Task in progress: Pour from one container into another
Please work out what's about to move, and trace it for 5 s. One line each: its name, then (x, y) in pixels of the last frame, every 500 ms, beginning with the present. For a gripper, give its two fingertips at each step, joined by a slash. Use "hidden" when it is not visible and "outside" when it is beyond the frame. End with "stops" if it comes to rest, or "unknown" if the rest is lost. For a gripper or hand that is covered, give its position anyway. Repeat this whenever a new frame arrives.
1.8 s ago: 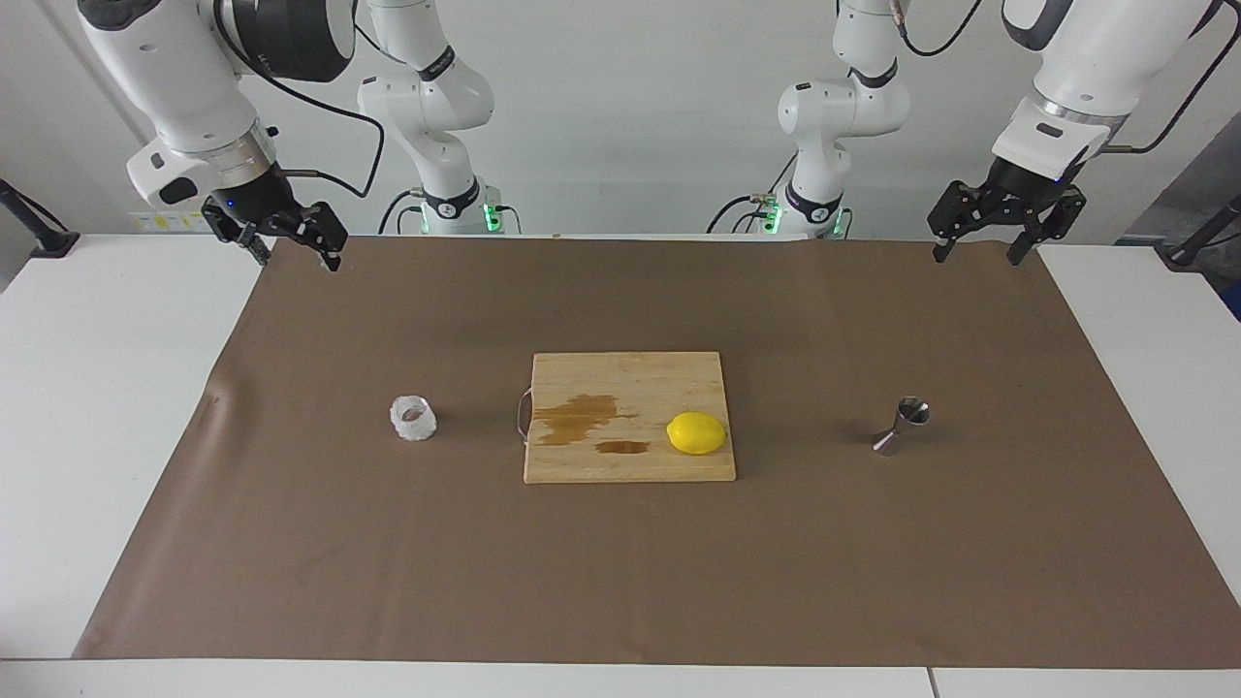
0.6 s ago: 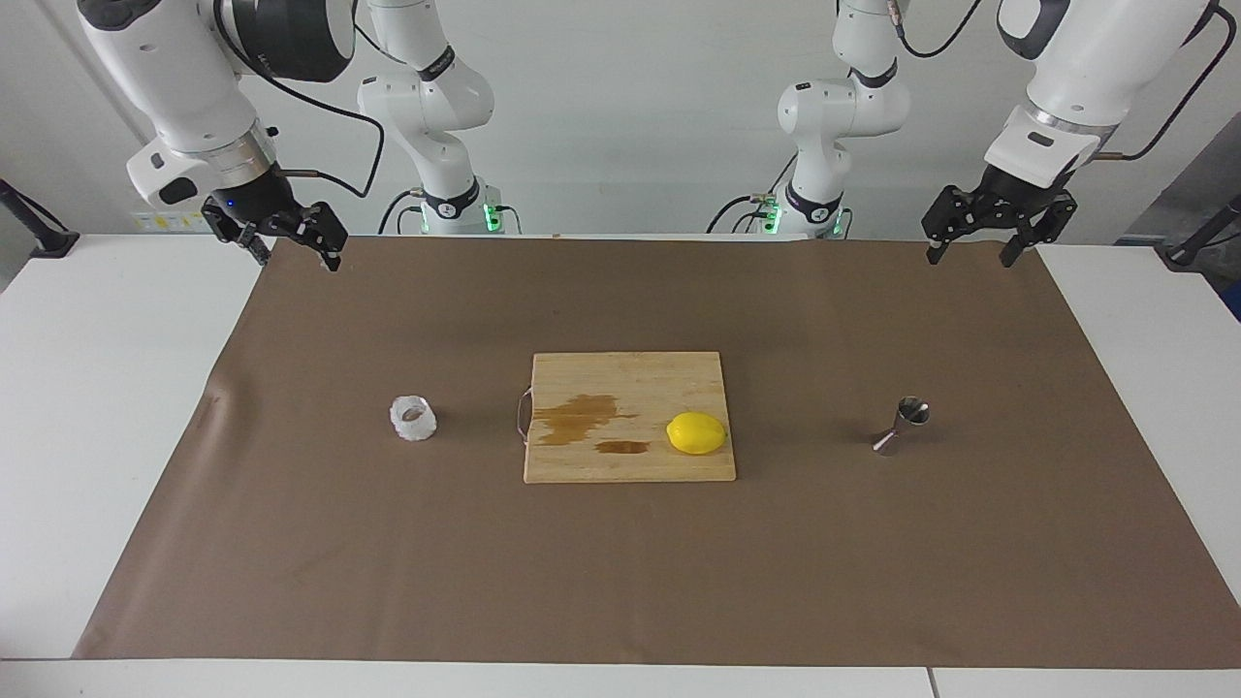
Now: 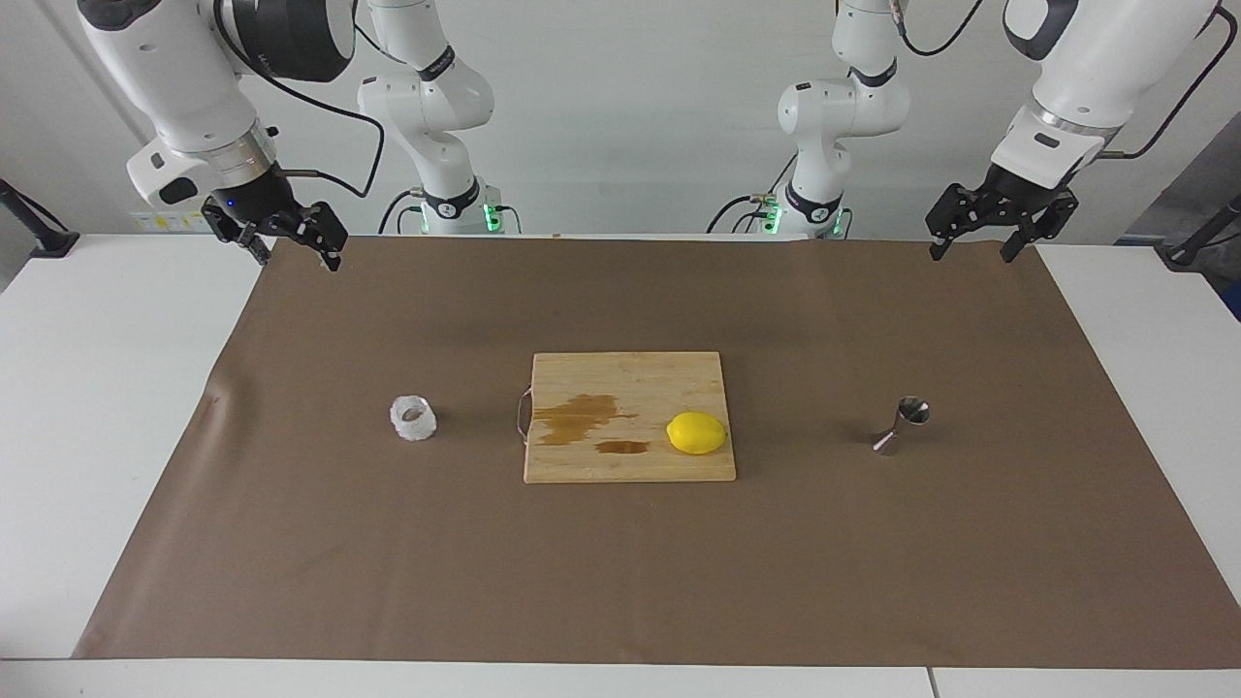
robot's left gripper: (938, 254)/(1004, 256) (980, 291)/(1038, 285) (1024, 368)/(1053, 345) (1030, 406)/(1014, 364) (1001, 421)/(967, 373) (966, 427)/(930, 380) (943, 425)/(908, 378) (932, 429)/(897, 383) (934, 432)/(898, 386) (930, 433)/(894, 390) (924, 433)/(893, 396)

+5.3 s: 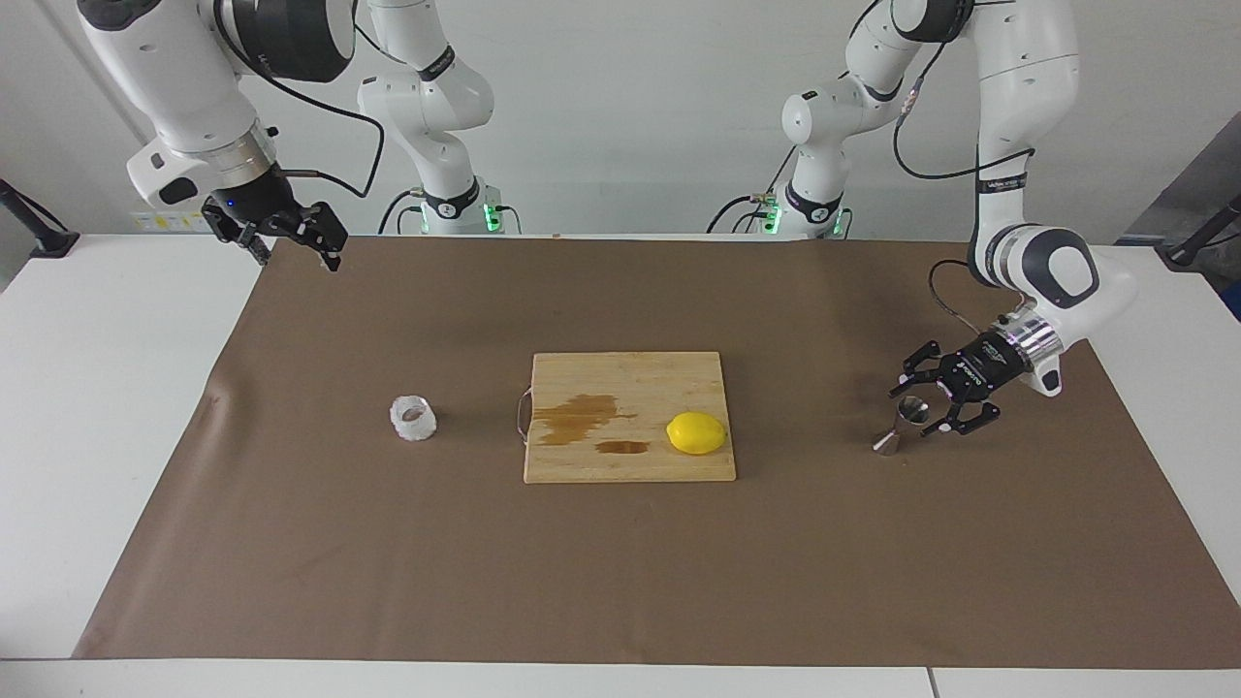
metal jigger: (902, 425) (902, 425) (902, 425) (902, 423) (881, 415) (756, 405) (678, 395) (605, 395) (586, 399) (577, 403) (577, 407)
robot's left gripper: (927, 435)/(896, 400) (927, 435)/(897, 402) (921, 432)/(899, 408) (922, 430)/(900, 404) (876, 418)/(855, 388) (782, 411)/(764, 381) (690, 407)/(668, 380) (624, 402)/(604, 377) (584, 413)/(567, 387) stops

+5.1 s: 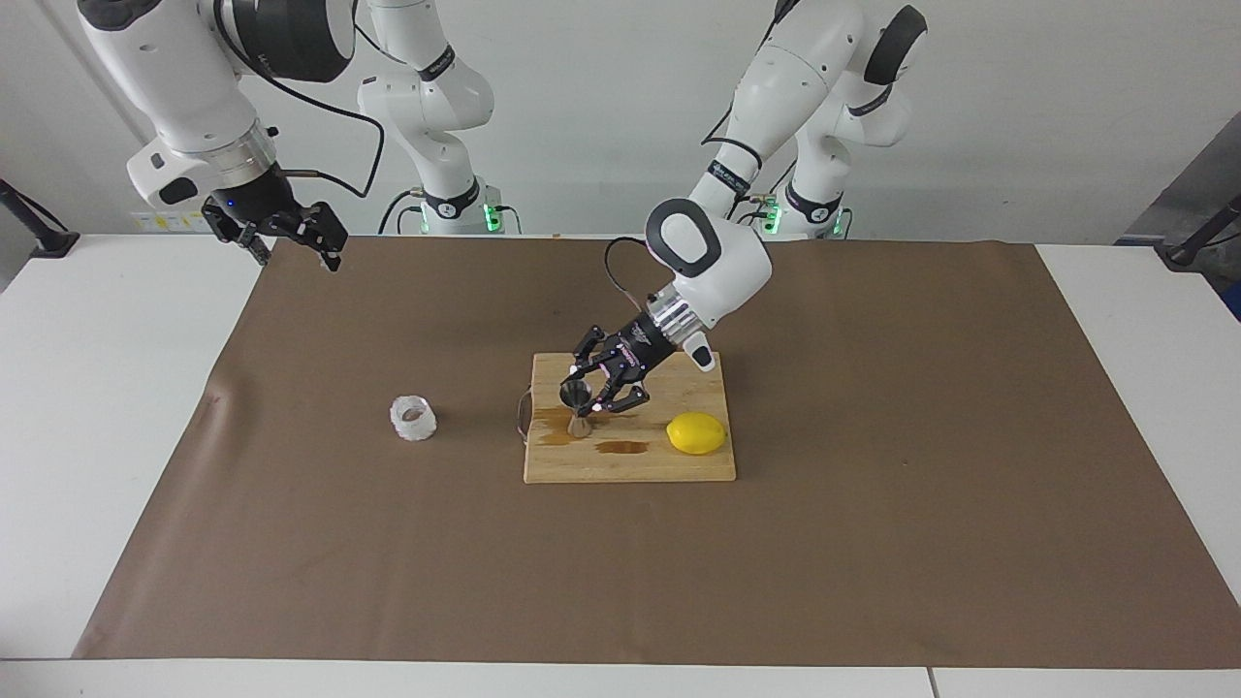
robot's left gripper: (581, 416)/(566, 392) (582, 417)/(566, 393) (593, 425)/(571, 391) (609, 433)/(580, 389) (612, 427)/(587, 385) (628, 415)/(608, 373) (673, 410)/(658, 368) (734, 403)/(734, 364) (803, 396)/(814, 358) (881, 392)/(903, 360) (939, 374)/(979, 354)
robot's right gripper: (268, 260)/(333, 266) (268, 260)/(333, 266) (268, 260)/(333, 266) (268, 260)/(333, 266) (268, 260)/(333, 266) (268, 260)/(333, 266) (268, 260)/(334, 265) (287, 291)/(352, 271) (308, 347)/(352, 306) (338, 418)/(370, 373) (388, 430)/(411, 384)

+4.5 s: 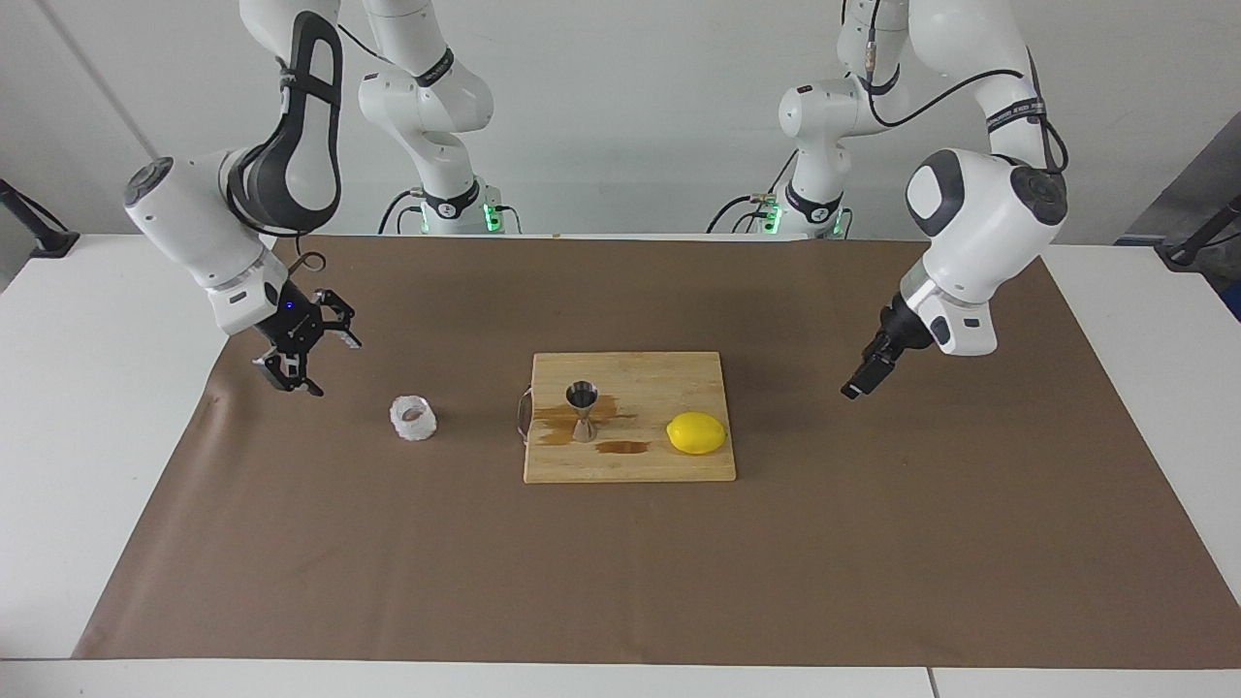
small clear glass cup: (413, 417) (413, 417) (413, 417) (416, 416) (427, 410) (453, 401) (474, 386) (507, 378) (533, 376) (549, 383) (553, 391)
robot's left gripper: (882, 392)/(904, 360) (940, 373)/(980, 354) (943, 322)/(1002, 314) (945, 272)/(1009, 269) (943, 262)/(1008, 259) (950, 250)/(1016, 249) stops
robot's right gripper: (339, 418)/(371, 374) (388, 430)/(411, 384) (412, 441)/(430, 395) (418, 438)/(432, 401) (433, 436)/(441, 411) (457, 421)/(465, 396) (489, 405)/(498, 379) (509, 399)/(520, 374) (526, 404)/(537, 380) (531, 411)/(541, 388) (541, 414)/(550, 392)

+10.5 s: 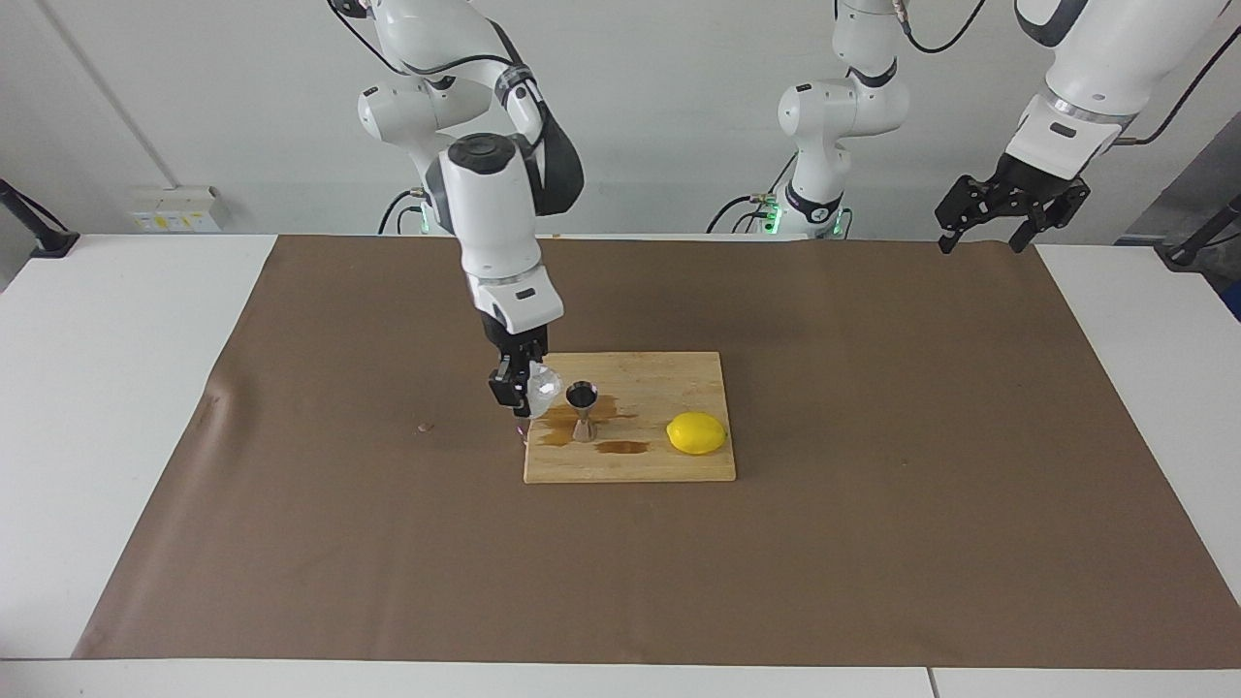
small clear glass cup: (541, 390) (455, 400) (425, 395) (414, 402) stops
robot's right gripper: (511, 418)/(524, 395) (445, 425)/(460, 399) (405, 413)/(418, 390) (410, 425)/(423, 404) (416, 429)/(427, 408) (410, 437)/(429, 399) (415, 432)/(434, 391) (405, 414)/(428, 371) (364, 381)/(398, 336) (317, 339)/(375, 310) (295, 271)/(361, 267)

